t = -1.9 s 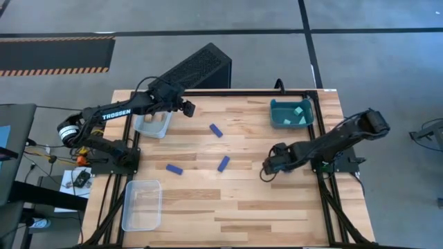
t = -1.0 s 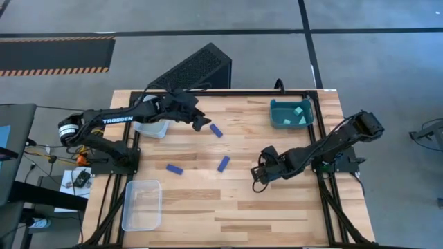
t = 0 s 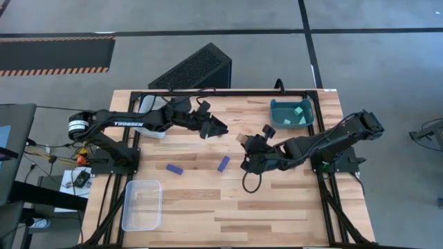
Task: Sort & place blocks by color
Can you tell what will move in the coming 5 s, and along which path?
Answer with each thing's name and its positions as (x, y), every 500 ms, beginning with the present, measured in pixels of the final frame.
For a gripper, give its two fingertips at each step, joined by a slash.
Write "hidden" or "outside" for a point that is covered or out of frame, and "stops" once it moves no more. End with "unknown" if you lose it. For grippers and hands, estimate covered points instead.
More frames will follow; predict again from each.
wooden block: (242, 139) (236, 137) (226, 139) (223, 139) (223, 132) (201, 108) (180, 84) hidden hidden hidden hidden
robot's left gripper: (227, 127)/(228, 131) (232, 129)/(231, 137) (234, 136)/(230, 148) (231, 136)/(230, 142) (231, 131)/(229, 136) (223, 105)/(223, 110) (177, 81)/(181, 84) (164, 88)/(168, 90) (161, 92)/(166, 93) (162, 99)/(170, 100) (166, 91)/(174, 93)
robot's right gripper: (240, 144)/(244, 138) (231, 140)/(234, 134) (221, 145)/(224, 138) (219, 144)/(222, 137) (219, 141)/(222, 133) (229, 141)/(238, 133) (248, 150)/(257, 146) (260, 151)/(270, 148) (263, 154)/(273, 151) (271, 168)/(280, 165) (277, 171)/(286, 168)

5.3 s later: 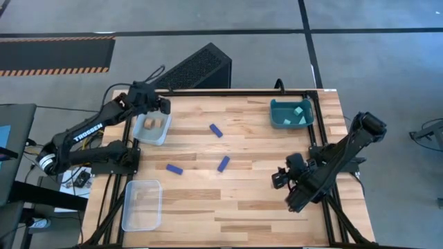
robot's left gripper: (160, 98)/(168, 100) (165, 105)/(174, 107) (174, 105)/(182, 108) (161, 111)/(170, 112) (159, 117)/(168, 119) (170, 120)/(179, 121) (175, 121)/(184, 122) (169, 116)/(178, 118) (159, 97)/(168, 99) (159, 99)/(167, 102) (155, 98)/(163, 101)
robot's right gripper: (278, 167)/(287, 163) (277, 165)/(286, 161) (275, 175)/(283, 172) (275, 174)/(283, 171) (272, 175)/(280, 172) (256, 180)/(262, 173) (257, 174)/(262, 166) (250, 172)/(254, 167) (242, 149)/(247, 146) (240, 141)/(244, 140) (241, 138)/(245, 137)

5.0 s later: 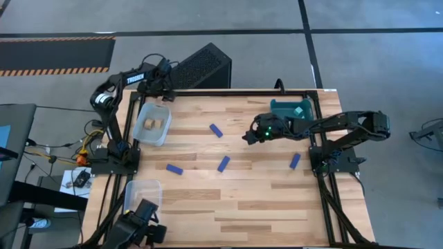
wooden block: (159, 100) (159, 100) (161, 101) (168, 104) (169, 103) (166, 102) (164, 102) (165, 103) (174, 107) (169, 103) (167, 103)
robot's left gripper: (155, 98)/(163, 101) (157, 97)/(163, 100) (162, 100)/(162, 100) (174, 108)/(174, 108) (180, 100)/(180, 100) (167, 97)/(169, 98) (164, 100)/(164, 100) (169, 102)/(169, 102) (186, 108)/(186, 108) (172, 101)/(173, 101) (169, 102)/(169, 102)
robot's right gripper: (241, 138)/(245, 137) (241, 134)/(245, 134) (241, 135)/(245, 134) (240, 141)/(244, 140) (240, 142)/(244, 141) (240, 146)/(244, 144) (240, 149)/(244, 148) (241, 153)/(245, 152) (241, 156)/(245, 154) stops

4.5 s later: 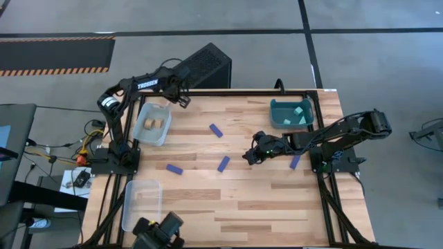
robot's left gripper: (172, 101)/(173, 101) (169, 102)/(169, 102) (169, 101)/(169, 101) (159, 100)/(159, 100) (180, 107)/(180, 107) (174, 98)/(175, 98) (169, 94)/(169, 94) (171, 94)/(171, 94) (173, 92)/(173, 92) (162, 98)/(162, 98) (167, 102)/(167, 102)

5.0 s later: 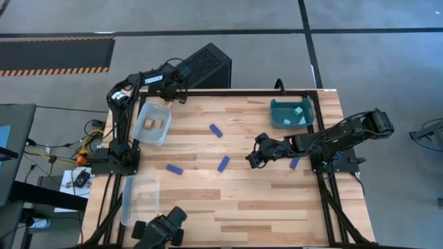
wooden block: (169, 103) (183, 109) (193, 113) (190, 113) (186, 109) (187, 118) (188, 116) (178, 109) (163, 109) hidden hidden
robot's left gripper: (167, 102)/(167, 102) (181, 108)/(181, 108) (195, 109)/(195, 109) (193, 109)/(193, 109) (190, 112)/(193, 117) (190, 119)/(194, 126) (193, 116)/(195, 119) (180, 104)/(183, 106) (157, 108)/(161, 111) (149, 119)/(155, 122) (155, 116)/(162, 120)
robot's right gripper: (244, 159)/(248, 156) (245, 160)/(249, 158) (245, 161)/(249, 158) (245, 162)/(249, 160) (246, 164)/(250, 161) (246, 161)/(250, 159) (247, 164)/(251, 162) (247, 167)/(251, 165) (244, 161)/(247, 159) (242, 158)/(245, 155) (240, 158)/(243, 156)

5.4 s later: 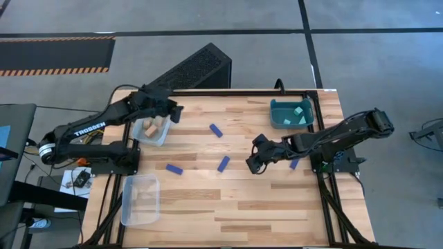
blue block: (295, 161) hidden hidden hidden hidden hidden hidden hidden (237, 146) stops
robot's left gripper: (177, 104)/(183, 107) (189, 124)/(194, 128) (198, 133)/(203, 137) (199, 140)/(203, 145) (197, 140)/(201, 146) (194, 136)/(197, 143) (192, 133)/(194, 140) (187, 131)/(188, 139) (197, 135)/(198, 140) (220, 129)/(220, 136) (234, 135)/(234, 141)
robot's right gripper: (244, 161)/(249, 158) (243, 169)/(246, 164) (257, 168)/(263, 163) (282, 164)/(292, 161) (289, 162)/(299, 164) (286, 164)/(293, 166) (271, 162)/(275, 163) (241, 167)/(245, 166) (239, 151)/(244, 148) (241, 146)/(245, 142) (239, 147)/(242, 143)

